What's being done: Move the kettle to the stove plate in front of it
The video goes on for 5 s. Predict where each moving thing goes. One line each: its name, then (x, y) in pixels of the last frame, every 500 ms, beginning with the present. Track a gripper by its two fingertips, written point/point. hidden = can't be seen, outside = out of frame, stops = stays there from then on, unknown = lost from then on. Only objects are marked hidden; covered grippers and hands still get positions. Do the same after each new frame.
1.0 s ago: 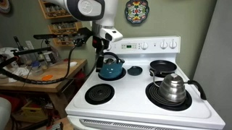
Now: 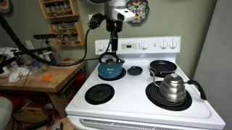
gripper: (114, 56)/(114, 48) (115, 56)/(114, 48) (111, 51)/(110, 44) (106, 50)/(106, 45) (108, 50)/(107, 45) (111, 52)/(109, 46) (110, 57)/(109, 51) (110, 57)/(109, 54) (110, 58)/(110, 57) (110, 58)/(110, 58) (107, 56)/(107, 56)

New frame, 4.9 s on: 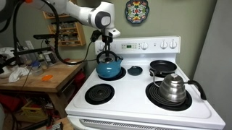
blue kettle with black handle: (108, 66) (105, 69) (103, 72) (101, 76) (100, 79) (100, 82) (100, 83) stops
gripper: (108, 57)/(108, 57) (103, 58)/(103, 58) (101, 61)/(101, 61) (101, 66)/(101, 66) (99, 68)/(99, 68) (99, 70)/(99, 70) (100, 72)/(100, 72) (98, 73)/(98, 73) (98, 75)/(99, 71) (97, 74)/(100, 66) (95, 62)/(96, 59)

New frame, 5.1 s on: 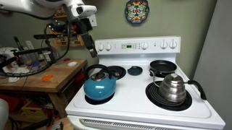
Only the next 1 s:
gripper: (96, 57)/(96, 55) (98, 43)/(99, 42) (98, 41)/(98, 40)

